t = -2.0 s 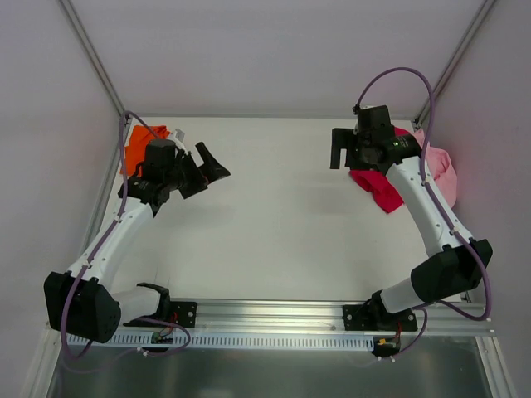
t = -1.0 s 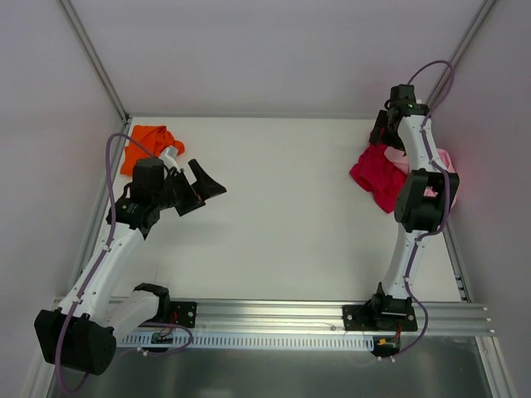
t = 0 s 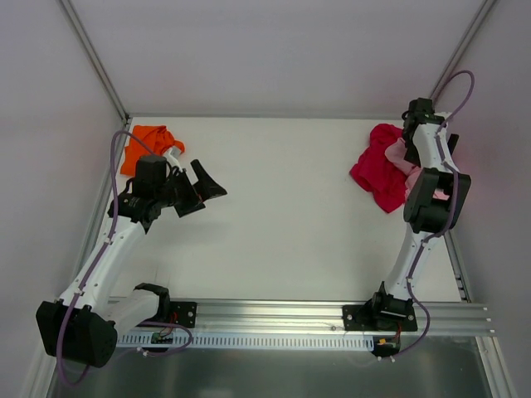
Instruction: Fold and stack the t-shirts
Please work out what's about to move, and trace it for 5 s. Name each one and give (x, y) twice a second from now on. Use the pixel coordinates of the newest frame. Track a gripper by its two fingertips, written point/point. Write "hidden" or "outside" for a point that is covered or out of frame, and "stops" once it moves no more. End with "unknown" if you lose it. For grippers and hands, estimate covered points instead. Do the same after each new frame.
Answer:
pink t-shirt: (426, 168) (376, 178) (326, 188) (299, 193) (299, 193) (299, 193) (299, 193) (295, 192) (267, 197) (262, 203) (252, 207)
crimson t-shirt: (383, 168) (388, 166) (393, 164) stops
robot's left gripper: (204, 204)/(225, 190) (201, 206)/(222, 192) (205, 203)/(226, 190) (214, 200)/(235, 188) (232, 199)/(254, 189) (239, 213)/(262, 204) (252, 214)/(254, 213) (242, 175)/(243, 175) (222, 167)/(223, 167) (211, 176)/(212, 175) (196, 177)/(197, 176)
robot's right gripper: (423, 166)/(447, 170) (420, 175)/(420, 175) (301, 156)/(301, 156) (291, 175)/(318, 167) (321, 197)/(348, 194) (317, 206)/(343, 205) (315, 206)/(341, 205) (316, 217)/(342, 217) (305, 221)/(329, 220) (315, 221)/(339, 216) (320, 211)/(343, 207)

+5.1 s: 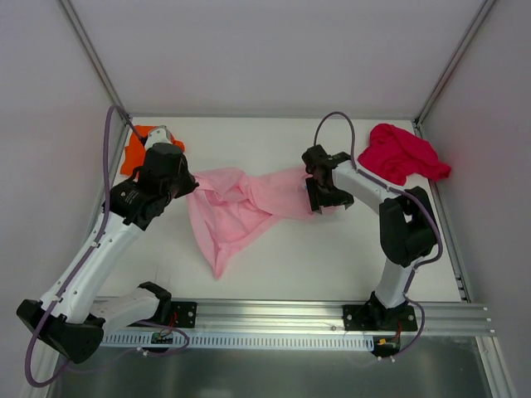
robot's left gripper: (192, 178)/(193, 178) (193, 179)/(193, 179) (195, 190)/(196, 190) (197, 197)/(198, 196) (205, 192)/(205, 191) (206, 190)/(206, 189) (205, 189)/(206, 189) (204, 189)/(205, 188) (202, 191)/(203, 190) stops
robot's right gripper: (322, 211)/(345, 207) (310, 192)/(332, 191) (292, 167)/(310, 168) (300, 188)/(319, 189) (302, 193)/(322, 195) (298, 216)/(315, 218) (296, 208)/(302, 208) (298, 210)/(311, 209) (298, 223)/(310, 222) (292, 209)/(293, 209) (262, 168)/(275, 168)

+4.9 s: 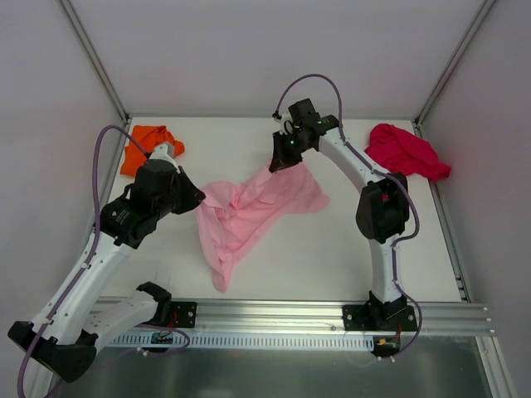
pink t-shirt: (251, 211) (251, 211) (252, 211) (252, 211) (252, 211) (251, 211) (251, 209) (254, 203) (259, 202) (271, 215) (270, 223)
robot's left gripper: (203, 194)/(204, 194) (202, 195)/(203, 195) (209, 195)/(209, 195) (206, 197)/(207, 197) (204, 200)/(205, 200) (199, 198)/(200, 198) (199, 199)/(200, 199) (200, 200)/(200, 199) (210, 195)/(210, 195) (215, 193)/(216, 193) (216, 192)/(217, 192)
robot's right gripper: (272, 171)/(272, 171) (263, 196)/(285, 192) (281, 207)/(303, 203) (264, 197)/(278, 196) (266, 200)/(279, 200) (267, 203)/(279, 203) (267, 198)/(277, 197) (275, 197)/(275, 197) (280, 132)/(281, 132) (298, 135)/(310, 130) (298, 159)/(315, 152)

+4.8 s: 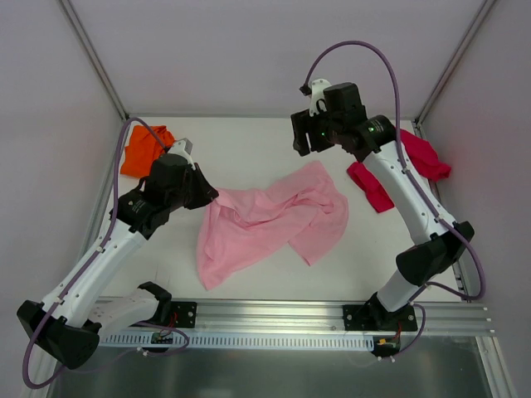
robot's left gripper: (216, 192)/(217, 192) (216, 192)/(216, 192) (214, 194)/(214, 194) (207, 199)/(208, 199) (206, 200)/(207, 199) (206, 200)/(207, 200) (197, 205)/(225, 197) (211, 223)/(220, 220) (201, 254)/(210, 251) (197, 262)/(205, 260) (197, 249)/(213, 245)
robot's right gripper: (295, 146)/(315, 137) (302, 200)/(316, 196) (298, 207)/(310, 203) (297, 193)/(308, 191) (301, 189)/(310, 187) (296, 188)/(297, 188) (296, 186)/(296, 186) (298, 183)/(298, 183) stops

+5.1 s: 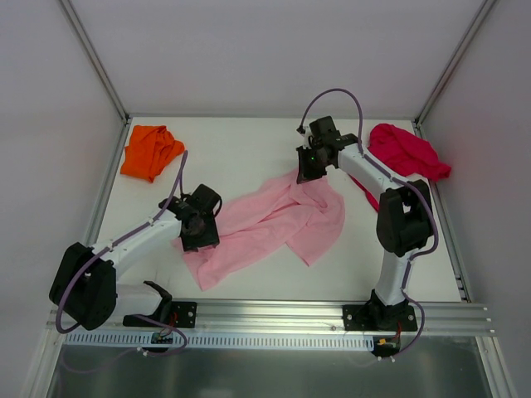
pink t-shirt: (266, 227) (266, 227) (266, 227) (266, 226) (266, 226) (265, 226) (265, 225) (265, 220) (268, 197) (285, 152) (266, 165)
robot's left gripper: (198, 249)/(213, 245) (200, 248)/(219, 243) (210, 246)/(211, 246) (204, 222)/(205, 222) (197, 220)/(198, 220) (194, 217)/(195, 217) (191, 218)/(192, 218) (192, 214)/(193, 214) (199, 143)/(200, 143) (190, 102)/(192, 102) (167, 127)/(169, 127)
robot's right gripper: (299, 181)/(299, 181) (298, 182)/(298, 182) (298, 182)/(298, 182) (300, 185)/(314, 182) (312, 191)/(329, 188) (314, 195)/(329, 192) (310, 201)/(322, 199) (306, 169)/(306, 169) (330, 125)/(330, 125) (389, 85)/(389, 85) (410, 112)/(410, 112)

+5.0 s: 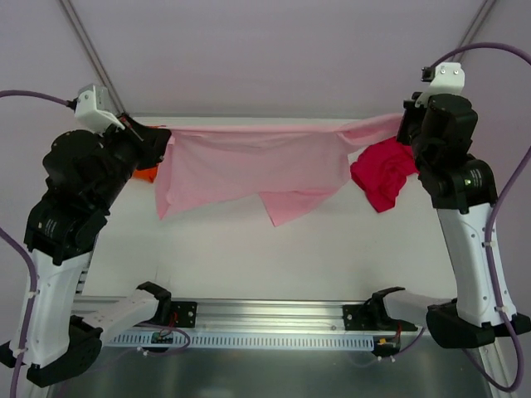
pink t-shirt: (265, 167) (270, 199) (270, 214) (277, 164) (296, 119) (284, 164) (281, 210) (279, 187) (281, 163) (283, 200) (285, 236)
robot's left gripper: (166, 130)/(167, 129) (160, 152)/(161, 152) (211, 127)/(212, 127) (230, 95)/(231, 95) (201, 76)/(202, 76) (186, 139)/(187, 139) (194, 157)/(194, 157) (218, 113)/(219, 113) (202, 82)/(203, 82) (164, 134)/(165, 134) (159, 159)/(159, 160)
robot's right gripper: (410, 115)/(411, 115) (425, 147)/(425, 147) (366, 136)/(366, 136) (341, 100)/(341, 100) (410, 79)/(410, 79) (401, 160)/(401, 160) (371, 197)/(371, 197) (350, 140)/(350, 140) (368, 98)/(368, 98) (423, 142)/(423, 142) (423, 171)/(423, 171)

